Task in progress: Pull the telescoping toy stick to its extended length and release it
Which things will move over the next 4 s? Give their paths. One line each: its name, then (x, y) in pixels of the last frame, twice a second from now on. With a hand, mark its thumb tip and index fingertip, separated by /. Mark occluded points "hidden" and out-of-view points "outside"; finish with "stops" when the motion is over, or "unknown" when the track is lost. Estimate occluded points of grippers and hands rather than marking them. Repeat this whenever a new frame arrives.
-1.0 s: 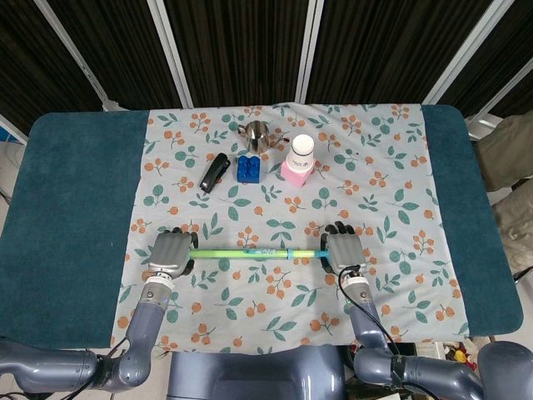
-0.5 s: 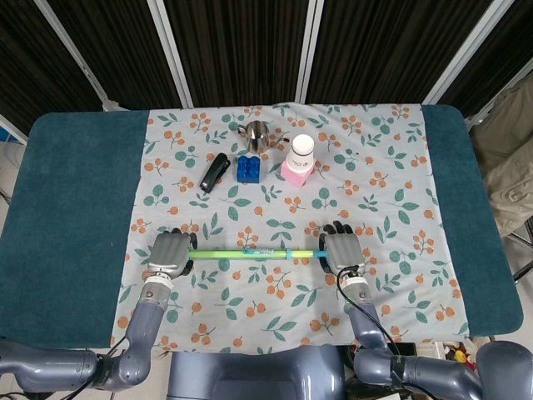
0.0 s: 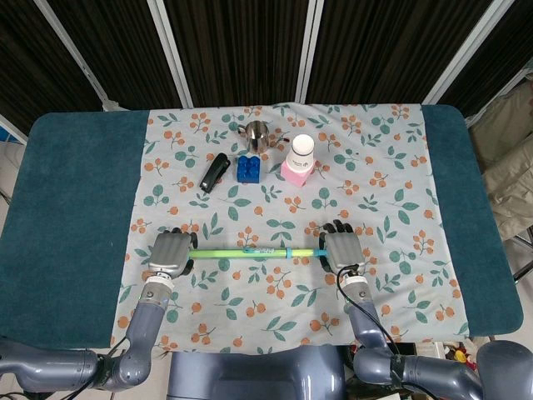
blue and green telescoping toy stick: (254, 253) (254, 253) (256, 247) (258, 243) (259, 241) (264, 243) (268, 245) stops
left robot hand: (192, 258)/(196, 247) (191, 258)/(195, 247) (178, 257)/(180, 243) (156, 254)/(158, 240) (147, 252)/(149, 238) (146, 257)/(149, 229) (139, 266)/(141, 215) (108, 279)/(107, 220) (80, 293)/(77, 233)
right robot hand: (321, 257)/(321, 244) (321, 257)/(321, 244) (339, 249)/(339, 236) (363, 244)/(363, 232) (377, 241)/(377, 230) (383, 245)/(383, 219) (390, 254)/(390, 204) (413, 273)/(413, 219) (440, 296)/(441, 239)

